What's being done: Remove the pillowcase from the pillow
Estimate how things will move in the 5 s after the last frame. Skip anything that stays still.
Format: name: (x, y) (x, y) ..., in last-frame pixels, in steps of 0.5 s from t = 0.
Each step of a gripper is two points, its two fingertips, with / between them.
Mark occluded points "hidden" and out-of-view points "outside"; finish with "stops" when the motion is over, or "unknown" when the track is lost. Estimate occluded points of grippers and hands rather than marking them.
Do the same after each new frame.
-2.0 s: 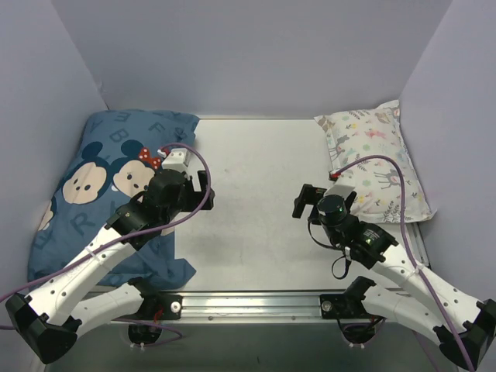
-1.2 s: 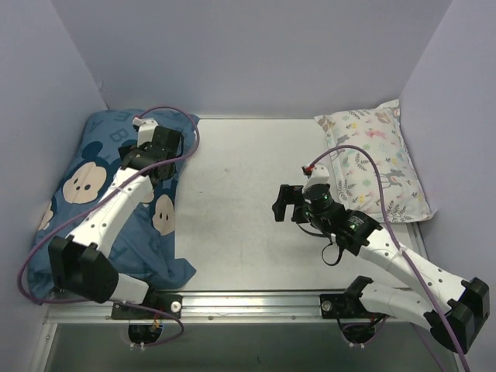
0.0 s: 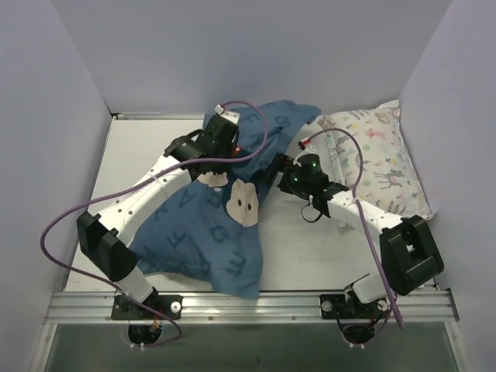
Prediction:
blue cartoon pillowcase: (219, 200) (213, 208) (212, 207) (239, 174) (236, 194) (234, 188) (232, 188) (231, 188) (231, 188) (228, 190) (225, 192)
robot's left gripper: (221, 164)/(221, 164) (226, 176)/(226, 176) (226, 174)/(226, 174) (216, 137)/(221, 137) (193, 109)/(222, 108) (231, 158)/(258, 162) (288, 149)/(314, 158) (288, 156)/(308, 164) (280, 166)/(282, 166) (222, 155)/(222, 155) (227, 166)/(227, 166)
robot's right gripper: (258, 177)/(278, 184) (257, 178)/(274, 186) (260, 177)/(260, 177) (253, 135)/(253, 135) (254, 145)/(254, 145) (277, 121)/(299, 127) (302, 194)/(315, 200) (303, 201)/(312, 206) (308, 201)/(308, 201) (314, 196)/(314, 196) (287, 194)/(308, 198)

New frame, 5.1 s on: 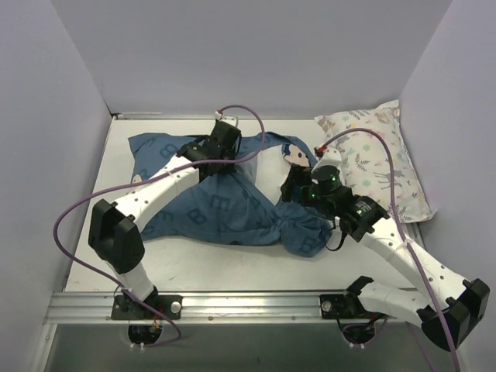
blue cartoon pillowcase: (225, 192) (221, 191) (210, 189) (201, 187) (195, 186) (198, 185) (195, 179) (197, 173) (195, 172) (187, 174) (188, 180)
white pillow: (233, 188) (233, 187) (221, 184) (213, 182) (209, 181) (209, 180) (204, 174) (201, 169) (197, 169) (189, 173) (190, 179)
robot's left gripper: (228, 167)/(228, 167) (225, 162)/(225, 162) (218, 160)/(220, 160) (222, 142)/(246, 147) (263, 161)/(290, 173) (260, 182)/(267, 186) (266, 159)/(266, 159) (259, 155)/(259, 155) (255, 160)/(255, 160) (237, 175)/(237, 175) (239, 182)/(239, 182)
robot's right gripper: (282, 188)/(305, 190) (319, 207)/(319, 207) (284, 213)/(284, 213) (276, 210)/(276, 210) (277, 211)/(277, 211) (284, 210)/(284, 210) (280, 206)/(281, 206) (267, 219)/(267, 219) (268, 218)/(271, 219) (261, 199)/(268, 204) (270, 190)/(283, 196)

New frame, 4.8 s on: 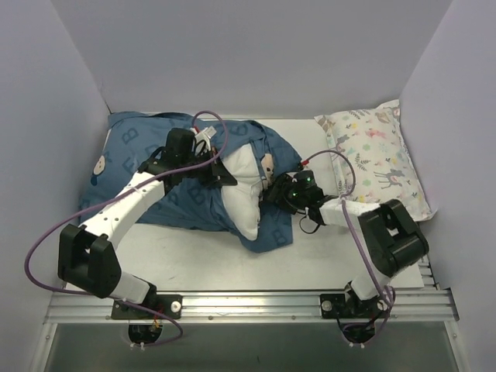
blue cartoon pillowcase: (188, 176) (188, 186) (187, 186) (189, 191) (189, 192) (191, 189) (188, 185) (196, 185) stops
white pillow: (189, 175) (192, 184) (192, 184) (193, 187) (195, 188) (200, 187) (207, 184) (217, 179) (219, 181) (219, 181) (221, 178)
robot's left gripper: (237, 182)/(237, 182) (245, 182)/(245, 182) (246, 183)/(246, 183) (241, 186)/(241, 186) (245, 188)/(245, 188) (243, 184)/(243, 184) (242, 169)/(242, 169) (260, 156)/(260, 156) (271, 167)/(271, 167) (274, 171)/(274, 171) (275, 144)/(292, 141)
robot's right gripper: (262, 196)/(274, 203) (269, 186)/(287, 189) (285, 178)/(286, 178) (294, 174)/(304, 176) (266, 188)/(280, 188) (304, 184)/(304, 184) (262, 176)/(267, 180) (280, 178)/(293, 187) (284, 183)/(300, 193) (262, 198)/(275, 202) (277, 188)/(278, 188)

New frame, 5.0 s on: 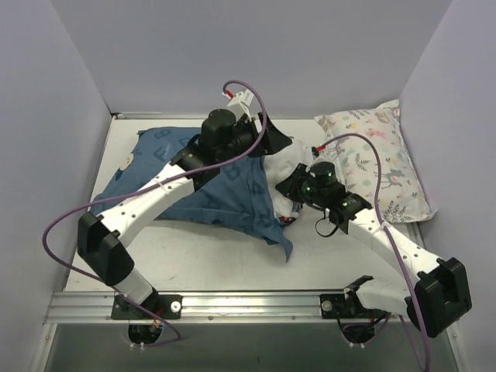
blue cartoon pillowcase: (198, 182) (199, 174) (199, 174) (198, 174) (205, 167) (190, 172) (180, 172) (174, 177) (168, 181) (163, 184) (158, 184)
white pillow: (222, 177) (225, 170) (225, 170) (225, 170) (240, 153) (250, 151) (211, 177) (220, 199) stops
robot's left gripper: (273, 142)/(291, 140) (184, 186)/(206, 178) (176, 185)/(194, 174) (188, 173)/(198, 166) (168, 149)/(168, 149) (148, 155)/(148, 155) (155, 155)/(164, 149) (186, 130)/(210, 128) (221, 147)/(244, 155) (224, 150)/(246, 162) (228, 149)/(228, 149)
robot's right gripper: (277, 187)/(278, 187) (277, 169)/(278, 170) (277, 171)/(278, 171) (277, 172)/(278, 173) (297, 145)/(299, 146) (308, 142)/(309, 143) (252, 198)/(253, 198) (238, 236)/(240, 236) (249, 233)/(250, 233) (261, 224)/(262, 224) (263, 224)/(264, 224)

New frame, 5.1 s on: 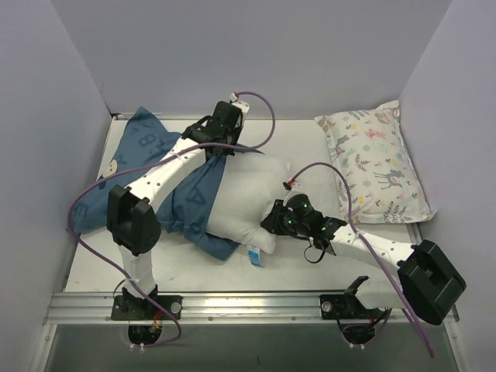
blue cartoon pillowcase: (157, 184) (161, 189) (165, 195) (167, 197) (164, 191) (161, 185) (168, 170) (176, 153) (176, 152) (176, 157) (180, 184)
white pillow: (223, 200) (225, 188) (225, 176) (226, 168) (226, 168) (226, 167) (235, 160) (239, 155) (241, 158) (245, 165) (246, 182)
robot's left gripper: (227, 146)/(227, 146) (178, 144)/(178, 144) (196, 134)/(221, 134) (158, 161)/(187, 150) (165, 211)/(189, 196) (139, 164)/(139, 164) (169, 112)/(169, 112) (183, 134)/(183, 134) (184, 139)/(184, 139) (173, 120)/(173, 120) (207, 136)/(207, 136)
robot's right gripper: (263, 224)/(264, 225) (285, 210)/(287, 210) (282, 184)/(283, 184) (274, 161)/(276, 161) (276, 158)/(277, 158) (291, 157)/(292, 158) (295, 164)/(296, 164) (290, 156)/(309, 166) (269, 199)/(294, 195) (260, 184)/(261, 184) (294, 166)/(295, 167)

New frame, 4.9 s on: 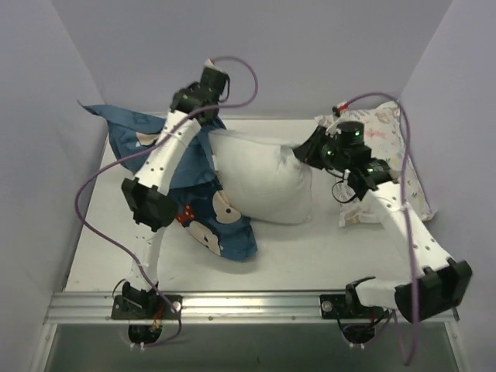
blue cartoon pillowcase: (179, 176) (182, 214) (183, 214) (185, 212) (184, 206) (183, 204) (182, 204) (185, 204) (197, 194) (202, 205) (201, 212)
white pillow: (245, 175) (248, 210) (247, 212) (247, 212) (250, 205) (259, 199) (257, 202) (256, 202) (275, 186) (278, 183) (277, 179)
robot's left gripper: (195, 117)/(195, 117) (198, 140)/(223, 145) (155, 162)/(186, 156) (158, 188)/(186, 181) (189, 173)/(190, 173) (158, 164)/(158, 164) (158, 166)/(158, 166) (168, 166)/(168, 166) (156, 154)/(156, 154) (177, 155)/(203, 153) (202, 191)/(231, 199)
robot's right gripper: (292, 153)/(293, 153) (288, 182)/(292, 185) (293, 164)/(312, 175) (270, 199)/(293, 200) (269, 193)/(270, 193) (303, 176)/(304, 177) (291, 178)/(315, 181) (258, 206)/(261, 205) (297, 171)/(298, 171) (286, 184)/(287, 184) (277, 166)/(278, 166)

